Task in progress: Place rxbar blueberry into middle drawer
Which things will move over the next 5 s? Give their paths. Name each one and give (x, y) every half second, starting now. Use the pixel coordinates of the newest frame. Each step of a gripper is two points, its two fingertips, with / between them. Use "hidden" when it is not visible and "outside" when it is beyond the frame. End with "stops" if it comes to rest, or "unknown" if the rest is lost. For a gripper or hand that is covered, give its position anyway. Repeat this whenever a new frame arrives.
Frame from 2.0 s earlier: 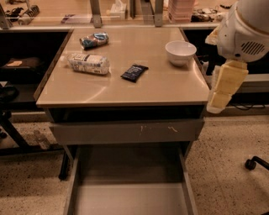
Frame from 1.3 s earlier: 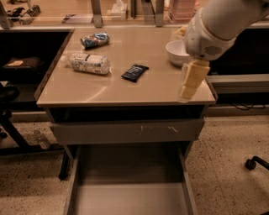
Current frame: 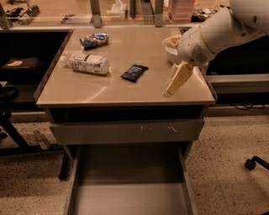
robot gripper with yellow fingers: (166, 95)/(162, 42) (160, 93)/(159, 43) (152, 89)/(152, 45) (147, 87)/(149, 48) (142, 89)/(147, 54) (140, 89)/(145, 55) (137, 88)/(143, 56) (134, 86)/(141, 56) (130, 81)/(140, 54) (130, 79)/(143, 53) (130, 80)/(144, 55)

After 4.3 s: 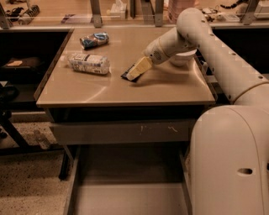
robot gripper with yellow fingers: (129, 78)/(142, 52) (130, 80)/(144, 54) (130, 82)/(143, 57) (131, 87)/(144, 61) (130, 87)/(143, 61) (130, 85)/(143, 61) (130, 85)/(143, 61) (131, 80)/(138, 64) (131, 78)/(136, 65) (130, 78)/(135, 65) (133, 76)/(138, 63)

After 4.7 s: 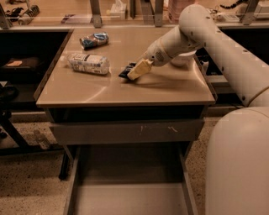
dark blue rxbar snack bar: (131, 71) (135, 69) (143, 79) (154, 94) (164, 109) (166, 130) (169, 150) (169, 162) (159, 170) (149, 180) (143, 186)
robot gripper with yellow fingers: (130, 77)/(134, 64) (135, 76)/(140, 62) (144, 87)/(147, 70) (153, 104)/(155, 83) (163, 121)/(163, 96) (165, 142)/(168, 117) (168, 163)/(172, 136) (169, 176)/(173, 148) (159, 182)/(163, 157) (148, 191)/(152, 167) (142, 197)/(146, 175)

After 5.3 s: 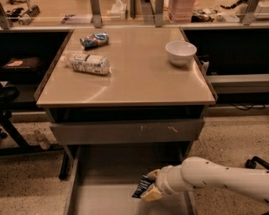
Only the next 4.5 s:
dark blue rxbar snack bar: (144, 187) (146, 184) (145, 181) (143, 179) (141, 177) (137, 181) (136, 183) (136, 182) stops
robot gripper with yellow fingers: (143, 198)/(147, 176) (145, 195)/(149, 173) (144, 192)/(148, 171) (141, 189)/(146, 169) (139, 186)/(144, 168) (135, 190)/(140, 171) (134, 191)/(139, 173) (134, 191)/(139, 172) (134, 194)/(142, 168) (134, 197)/(145, 165)

